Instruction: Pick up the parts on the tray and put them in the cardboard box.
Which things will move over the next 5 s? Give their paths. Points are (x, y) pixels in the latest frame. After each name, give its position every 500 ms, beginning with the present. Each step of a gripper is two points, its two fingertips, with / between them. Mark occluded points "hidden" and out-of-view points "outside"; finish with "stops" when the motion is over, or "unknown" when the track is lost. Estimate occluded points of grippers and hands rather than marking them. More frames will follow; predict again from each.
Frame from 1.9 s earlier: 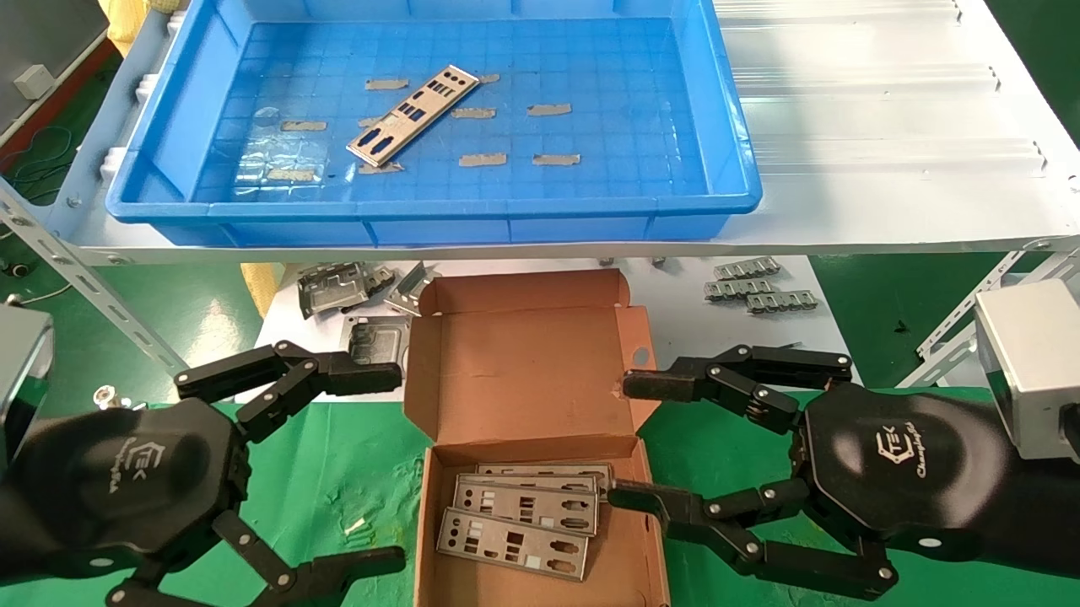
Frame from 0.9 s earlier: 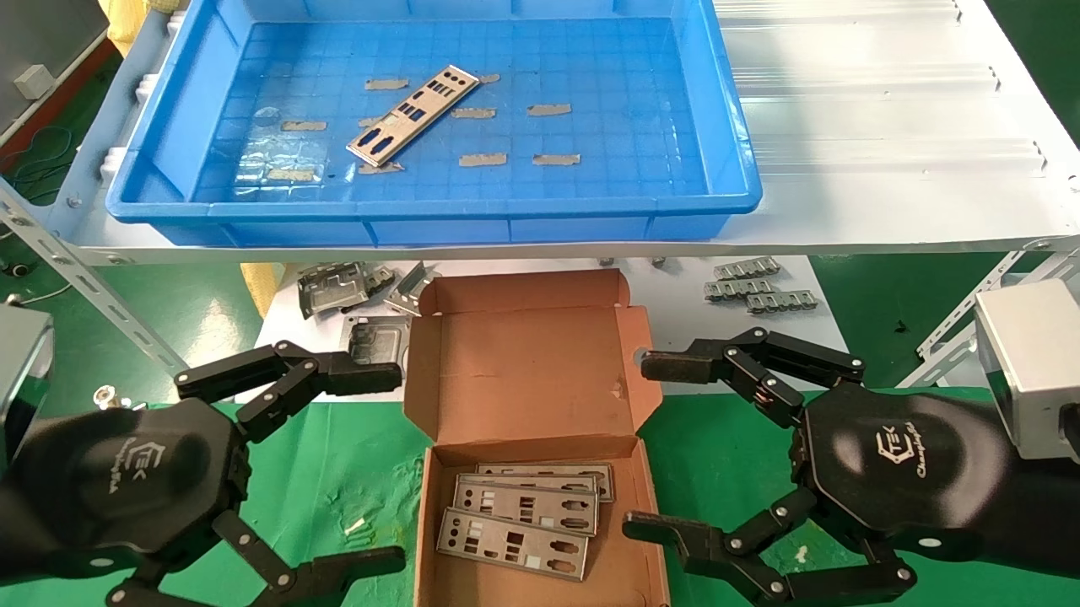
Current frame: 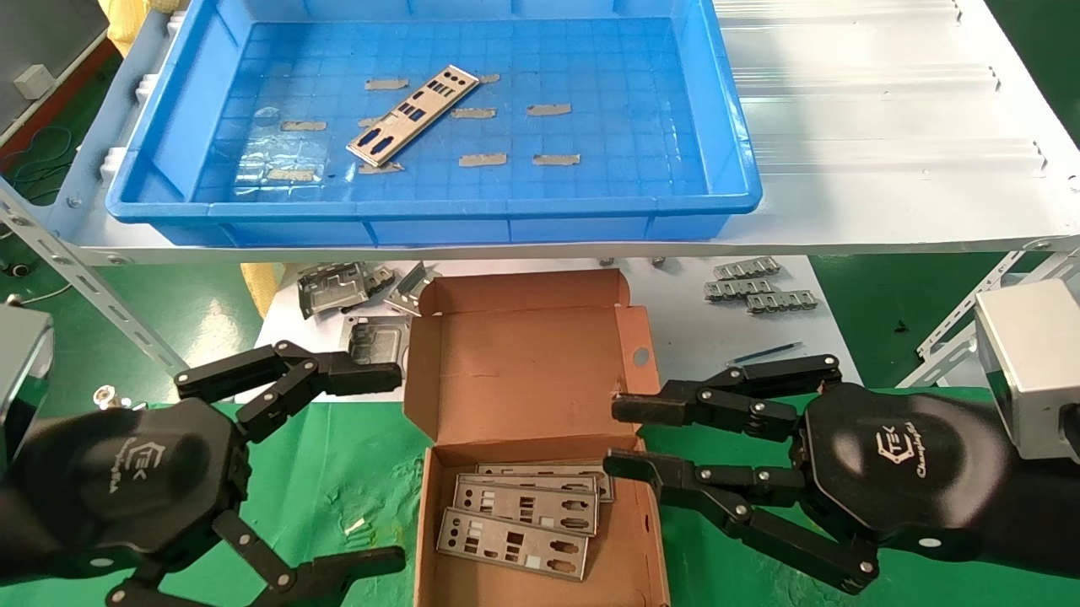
metal I/O shield plate: (413, 116) (413, 116) (413, 116) (413, 116) (413, 116) (413, 116) (408, 107) (396, 94) (397, 45) (437, 171) (486, 342)
robot's left gripper: (381, 533)/(381, 385) (383, 524)/(382, 379) (415, 277)/(386, 179) (439, 75)/(387, 25) (429, 88)/(375, 50) (441, 108)/(389, 69) (434, 103)/(389, 73) (415, 82)/(389, 66) (414, 27)/(392, 12) (456, 93)/(441, 67) (491, 335)/(488, 302)
robot's right gripper: (609, 473)/(615, 406) (607, 446)/(608, 429) (607, 441)/(607, 433) (607, 442)/(607, 432) (607, 458)/(611, 418) (617, 500)/(625, 386) (632, 530)/(641, 367) stops

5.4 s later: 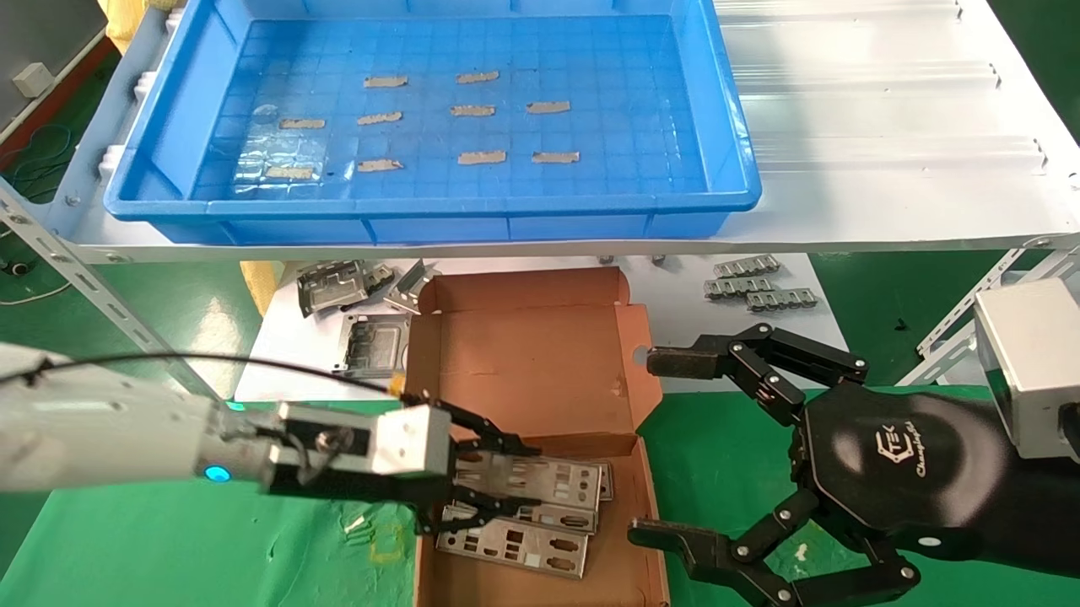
robot's left gripper: (524, 470)/(524, 439) (530, 519)/(532, 487) (539, 523)/(539, 470) (531, 477)/(521, 402) (521, 473)/(509, 389) (492, 447)/(476, 360) (452, 439)/(436, 344) (410, 469)/(400, 351) (378, 541)/(380, 389) stops

